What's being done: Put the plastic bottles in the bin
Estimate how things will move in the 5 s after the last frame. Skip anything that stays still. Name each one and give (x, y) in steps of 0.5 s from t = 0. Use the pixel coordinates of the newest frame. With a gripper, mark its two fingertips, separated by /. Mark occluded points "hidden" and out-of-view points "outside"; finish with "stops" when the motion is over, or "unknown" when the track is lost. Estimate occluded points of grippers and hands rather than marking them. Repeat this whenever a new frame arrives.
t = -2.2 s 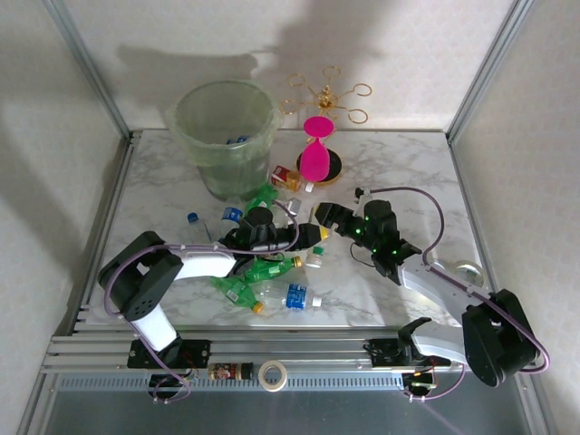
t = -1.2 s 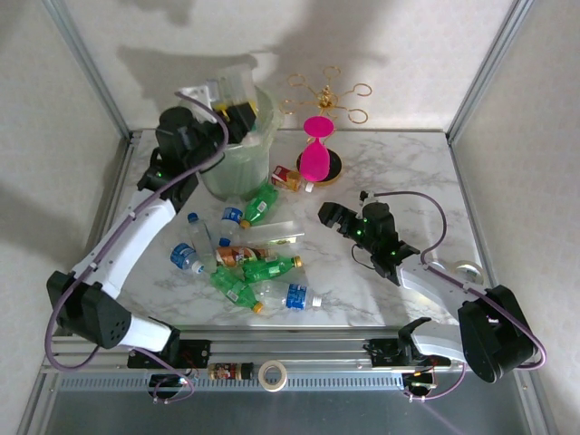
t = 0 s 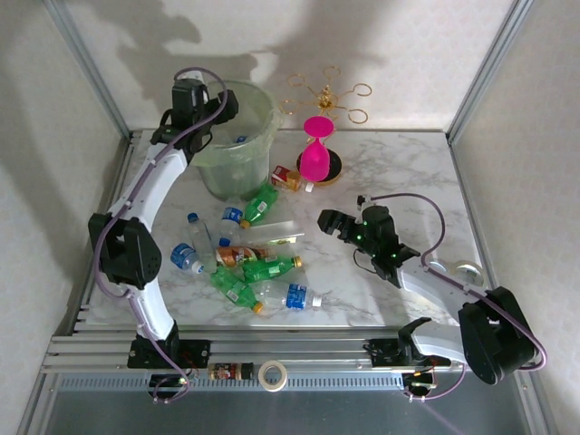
green bottle with yellow cap: (259, 205) (259, 205) (259, 205) (259, 206) (259, 207) (258, 209) (262, 217) (268, 227) stops
tall clear bottle with cream label: (270, 235) (270, 235) (270, 235) (270, 235) (270, 235) (270, 235) (268, 239) (266, 247) (268, 248) (268, 249) (272, 252)
green bottle with yellow cap: (269, 268) (269, 268) (269, 268) (269, 268) (269, 268) (269, 268) (270, 271) (273, 277) (275, 281) stops
translucent green bin: (227, 139) (227, 139) (227, 139) (225, 138) (221, 136) (217, 134) stops
robot's left gripper: (204, 106)/(230, 98) (199, 130)/(225, 119) (198, 194)/(218, 179) (200, 208)/(218, 193) stops
robot's right gripper: (322, 215)/(345, 223) (296, 213)/(321, 214) (273, 213)/(295, 203) (267, 196)/(287, 183) (268, 181)/(286, 167) (264, 180)/(282, 166) (258, 193)/(275, 182) (263, 210)/(282, 200) (258, 212)/(280, 197) (257, 229)/(277, 209) (260, 225)/(278, 207)

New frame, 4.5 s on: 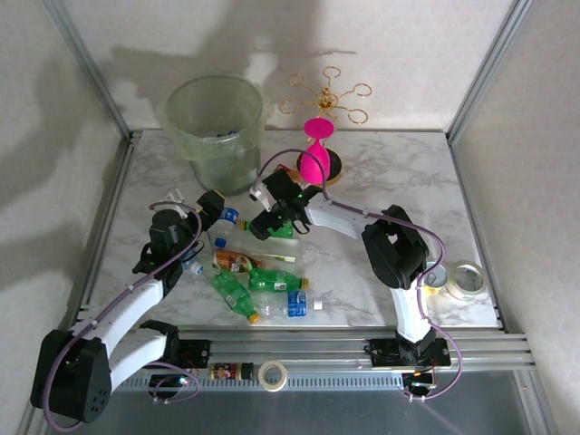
green bottle with yellow cap: (268, 227) (270, 224) (271, 221) (272, 214) (267, 193) (265, 193) (256, 198) (257, 189) (254, 167) (229, 102) (213, 92)
robot's left gripper: (200, 210)/(217, 194) (200, 210)/(217, 194) (200, 210)/(217, 193) (204, 210)/(220, 194) (228, 207)/(241, 194) (244, 205)/(256, 193) (250, 202)/(260, 192) (253, 197)/(260, 190) (242, 166)/(252, 160) (214, 97)/(225, 90) (197, 89)/(209, 81)
robot's right gripper: (257, 229)/(277, 210) (260, 225)/(279, 207) (262, 228)/(279, 210) (265, 223)/(275, 211) (263, 203)/(276, 190) (257, 206)/(270, 194) (250, 211)/(262, 198) (251, 212)/(268, 195) (264, 217)/(288, 194) (281, 211)/(309, 193) (287, 210)/(316, 195)

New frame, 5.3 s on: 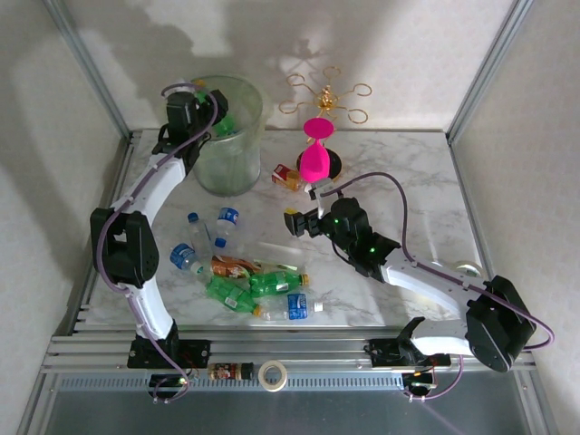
green bottle with yellow cap: (217, 114) (209, 124) stops
amber bottle with red label: (289, 178) (289, 178) hidden hidden hidden hidden (282, 188) (279, 187) (278, 186) (281, 190) hidden
pink goblet: (316, 151) (316, 151) (316, 151) (316, 151) (316, 151) (316, 151) (316, 151) (318, 149) (323, 144) (323, 140) (319, 146)
robot's left gripper: (200, 108)/(219, 96) (187, 97)/(211, 81) (183, 164)/(203, 150) (189, 208)/(205, 191) (194, 213)/(208, 195) stops
robot's right gripper: (289, 210)/(318, 196) (283, 210)/(312, 196) (264, 200)/(291, 184) (260, 188)/(283, 169) (267, 185)/(287, 165) (264, 188)/(284, 168) (259, 195)/(278, 179) (255, 191)/(278, 176) (253, 177)/(279, 169) (257, 189)/(280, 182) (269, 215)/(294, 207)

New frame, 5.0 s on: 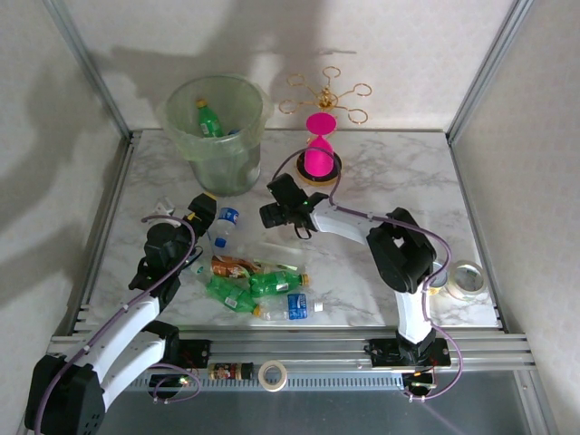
amber bottle with red label: hidden hidden (322, 209) (317, 209) (309, 209) (296, 208) (280, 208) (272, 200) (262, 167) (229, 100) (222, 100)
robot's left gripper: (196, 213)/(209, 195) (197, 213)/(209, 195) (204, 216)/(217, 199) (206, 211)/(220, 194) (219, 211)/(233, 196) (250, 207)/(265, 195) (265, 205)/(280, 194) (270, 204)/(279, 198) (264, 164)/(274, 158) (221, 90)/(235, 83) (213, 96)/(229, 89)
robot's right gripper: (269, 215)/(293, 207) (280, 210)/(308, 205) (293, 217)/(320, 212) (298, 224)/(323, 220) (305, 228)/(321, 225) (288, 223)/(303, 216) (270, 229)/(283, 219) (265, 230)/(278, 219) (270, 229)/(294, 209) (280, 225)/(307, 208) (288, 225)/(317, 211)

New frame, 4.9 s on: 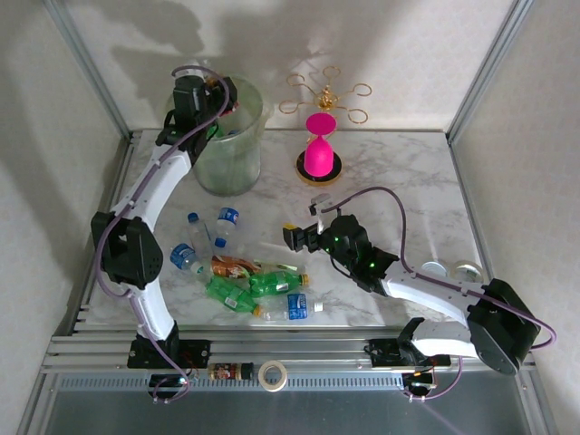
amber bottle with red label: (218, 93) (237, 127) hidden hidden hidden hidden hidden hidden hidden hidden hidden
tall clear bottle with cream label: (271, 256) (271, 256) (271, 256) (271, 256) (271, 255) (273, 252) (275, 249) (280, 244) (289, 229) (285, 194) (280, 192)
robot's left gripper: (212, 90)/(228, 83) (206, 102)/(235, 91) (199, 103)/(228, 91) (231, 169)/(254, 160) (226, 189)/(247, 178) (226, 190)/(246, 178) (227, 194)/(247, 181) (230, 194)/(248, 181) (235, 195)/(253, 182) (251, 198)/(269, 187) (267, 194)/(284, 185)
robot's right gripper: (287, 225)/(315, 211) (290, 228)/(319, 215) (277, 236)/(302, 219) (272, 257)/(293, 236) (270, 261)/(290, 240) (274, 259)/(294, 239) (278, 256)/(297, 238) (282, 251)/(296, 239) (288, 234)/(301, 226) (284, 210)/(296, 202) (280, 211)/(291, 203)

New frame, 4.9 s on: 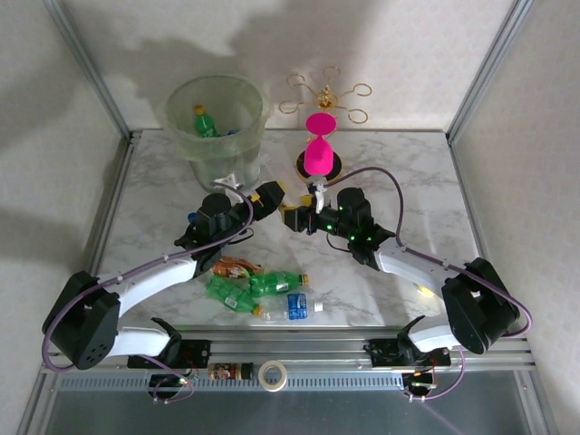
tall clear bottle with cream label: (281, 192) (278, 191) (265, 160) (251, 128) (237, 97) (208, 83) (218, 105) (220, 115) (220, 121) (220, 126) (220, 126)
robot's left gripper: (265, 195)/(282, 185) (273, 193)/(285, 185) (275, 193)/(284, 187) (270, 157)/(281, 152) (228, 95)/(242, 90) (199, 83)/(218, 78) (212, 108)/(229, 106) (204, 102)/(238, 96) (212, 120)/(241, 112) (231, 179)/(252, 168) (231, 184)/(251, 173)
robot's right gripper: (282, 211)/(292, 203) (280, 212)/(290, 205) (279, 214)/(291, 206) (288, 213)/(310, 197) (297, 212)/(322, 199) (301, 212)/(327, 201) (301, 221)/(326, 209) (293, 237)/(315, 221) (270, 274)/(287, 250) (270, 306)/(280, 280) (278, 317)/(286, 293)

